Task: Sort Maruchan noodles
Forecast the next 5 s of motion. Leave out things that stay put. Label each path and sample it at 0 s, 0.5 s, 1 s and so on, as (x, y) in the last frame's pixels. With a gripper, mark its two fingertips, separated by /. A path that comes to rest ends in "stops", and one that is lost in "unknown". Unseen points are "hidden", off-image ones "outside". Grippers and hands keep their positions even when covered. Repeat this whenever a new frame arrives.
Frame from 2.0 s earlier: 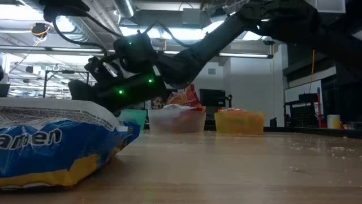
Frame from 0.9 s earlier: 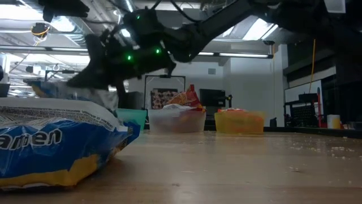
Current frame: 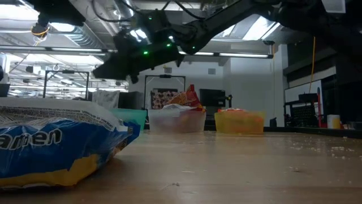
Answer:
robot's left gripper: (84, 25)/(86, 21) (83, 27)/(85, 23) (83, 27)/(85, 24) (80, 31)/(83, 28) (80, 31)/(82, 28) (80, 31)/(82, 28) (80, 31)/(83, 28) (80, 32)/(82, 29) (79, 32)/(82, 29) (86, 56)/(88, 52) (87, 78)/(91, 74)
robot's right gripper: (92, 72)/(94, 75) (68, 107)/(83, 108) (83, 125)/(92, 125) (94, 121)/(94, 121) (105, 93)/(105, 93) (90, 104)/(98, 104) (100, 127)/(108, 126) (106, 126)/(106, 126) (125, 108)/(125, 108) (121, 110)/(126, 109) (117, 124)/(125, 122)

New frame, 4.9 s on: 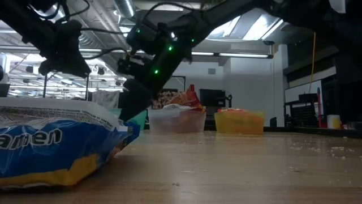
blue ramen packet: hidden hidden hidden (95, 114) (102, 120) (109, 125) (114, 129) (116, 128) (119, 128) (122, 128) (124, 116)
robot's left gripper: (87, 76)/(91, 72) (87, 83)/(91, 79) (86, 87)/(90, 84) (87, 87)/(90, 83) (93, 82)/(96, 78) (91, 85)/(94, 81) (78, 117)/(81, 115) (84, 123)/(88, 121) (91, 127)/(94, 125) (91, 129)/(95, 126) (100, 118)/(103, 114)
robot's right gripper: (120, 122)/(128, 118) (119, 135)/(126, 131) (122, 134)/(123, 134) (126, 106)/(126, 106) (134, 74)/(134, 74) (134, 88)/(136, 90) (133, 96)/(137, 100) (139, 119)/(143, 122) (139, 130)/(142, 132) (141, 132)/(142, 133) (144, 126)/(144, 126)

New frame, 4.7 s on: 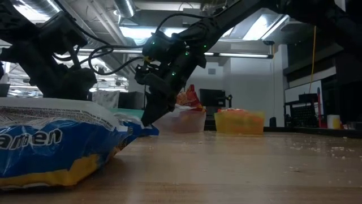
blue ramen packet: (123, 127) (124, 109) (125, 90) (122, 86) (117, 90) (111, 95) (113, 100) (115, 104) (117, 107) (117, 107) (120, 107)
robot's left gripper: (92, 128)/(95, 126) (104, 109)/(107, 105) (111, 94)/(114, 90) (115, 77)/(118, 74) (110, 83)/(114, 80) (109, 85)/(112, 83) (108, 84)/(111, 82) (105, 86)/(108, 84) (101, 83)/(104, 82) (110, 76)/(113, 74) (110, 85)/(113, 84)
robot's right gripper: (142, 133)/(142, 133) (144, 121)/(144, 121) (134, 89)/(134, 89) (129, 67)/(129, 67) (123, 82)/(123, 82) (126, 87)/(126, 87) (129, 97)/(130, 98) (128, 87)/(135, 89) (134, 103)/(140, 102) (148, 98)/(153, 97) (140, 97)/(144, 99)

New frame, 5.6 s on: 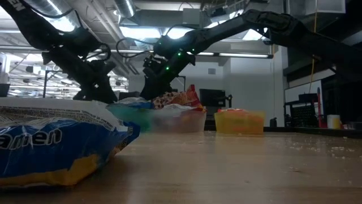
blue ramen packet: (130, 107) (135, 106) (135, 106) (134, 106) (133, 105) (131, 105) (126, 104) (121, 103) (117, 102) (112, 101) (110, 101)
robot's left gripper: (114, 103)/(117, 100) (122, 95)/(124, 92) (113, 90)/(116, 88) (115, 102)/(118, 100) (120, 98)/(122, 94) (116, 102)/(119, 99) (111, 106)/(114, 104) (122, 90)/(123, 86) (95, 91)/(98, 88) (84, 99)/(88, 97) (85, 105)/(89, 104)
robot's right gripper: (139, 99)/(144, 101) (141, 89)/(146, 90) (155, 99)/(159, 101) (153, 102)/(157, 103) (156, 102)/(161, 103) (157, 112)/(161, 113) (147, 106)/(152, 106) (136, 97)/(140, 99) (130, 91)/(134, 94) (122, 78)/(123, 84) (114, 87)/(115, 86)

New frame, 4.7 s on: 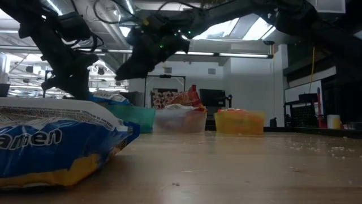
blue ramen packet: (110, 101) (110, 100) (111, 101) (111, 102) (112, 103) (115, 106) (118, 109) (117, 111) stops
teal plastic container: (128, 120) (131, 120) (132, 120) (131, 120) (132, 120) (135, 120) (137, 121) (136, 120) (134, 120) (131, 120) (128, 120)
robot's left gripper: (86, 100)/(90, 98) (89, 106)/(93, 105) (96, 102)/(99, 101) (97, 102)/(100, 101) (102, 98)/(105, 97) (102, 99)/(105, 97) (101, 99)/(104, 97) (101, 99)/(105, 97) (102, 98)/(105, 97) (115, 71)/(117, 69) (119, 58)/(121, 54)
robot's right gripper: (115, 73)/(115, 78) (115, 89)/(117, 87) (142, 105)/(141, 104) (131, 97)/(133, 95) (114, 90)/(116, 89) (100, 91)/(104, 89) (120, 103)/(122, 101) (113, 107)/(116, 104) (110, 91)/(115, 89) (132, 77)/(132, 78) (137, 115)/(136, 115)

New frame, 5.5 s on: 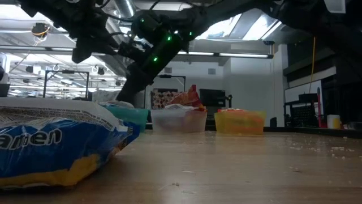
blue ramen packet: (60, 142) (60, 142) (60, 142) (60, 142) (60, 142) (60, 142) (61, 141) (64, 141) (67, 138) (69, 133) (71, 128)
robot's left gripper: (116, 54)/(118, 49) (70, 54)/(71, 46) (71, 55)/(71, 48) (89, 46)/(90, 39) (95, 45)/(97, 39) (101, 45)/(103, 40) (98, 46)/(99, 40) (97, 46)/(98, 40) (97, 46)/(97, 41) (99, 45)/(100, 40) (98, 6)/outside
robot's right gripper: (117, 99)/(120, 98) (135, 67)/(131, 80) (64, 45)/(65, 55) (51, 39)/(57, 49) (59, 45)/(65, 58) (46, 42)/(57, 53) outside outside/(2, 111) (20, 161)/(51, 151) (55, 155)/(56, 154) (62, 98)/(62, 98)

